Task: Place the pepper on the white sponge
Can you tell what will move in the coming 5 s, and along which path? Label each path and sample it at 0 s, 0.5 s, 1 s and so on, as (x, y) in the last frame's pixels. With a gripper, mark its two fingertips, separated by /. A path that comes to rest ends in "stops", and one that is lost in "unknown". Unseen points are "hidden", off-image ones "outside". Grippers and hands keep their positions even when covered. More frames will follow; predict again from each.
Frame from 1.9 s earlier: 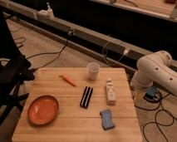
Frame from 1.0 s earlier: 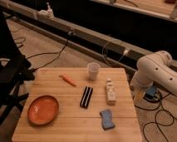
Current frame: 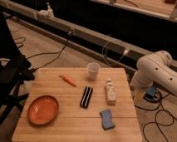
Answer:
robot's right gripper: (136, 102)/(132, 85) (132, 98)/(129, 82) (112, 88)/(110, 73) (99, 85)/(97, 70) (97, 84)/(97, 70) (83, 80)/(86, 67) (70, 81)/(74, 69) (64, 82)/(68, 70) (61, 83)/(66, 71) (63, 82)/(68, 72) (68, 84)/(74, 75)

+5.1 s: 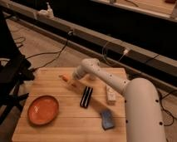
orange pepper: (68, 80) (68, 80) (68, 80) (67, 80) (67, 81) (67, 82) (75, 82) (87, 81) (90, 81) (90, 82) (98, 95)
robot's right gripper: (69, 85)/(74, 75) (69, 85)/(75, 76) (70, 85)/(76, 77) (73, 82)/(74, 79) (72, 81)/(73, 81) (72, 83)/(72, 83) (82, 84)/(82, 83) (95, 82)/(95, 81) (98, 84)/(98, 83) (98, 84)/(98, 83) (105, 96)/(105, 95)

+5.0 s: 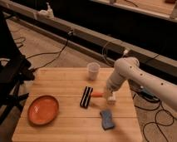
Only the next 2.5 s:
orange pepper: (98, 95) (101, 110) (102, 110) (103, 112) (105, 116) (106, 118)
robot's right gripper: (105, 96)/(105, 95) (109, 111)/(110, 110) (110, 112)/(110, 111) (112, 113)/(112, 112) (114, 123)/(116, 113) (113, 129)/(116, 114)

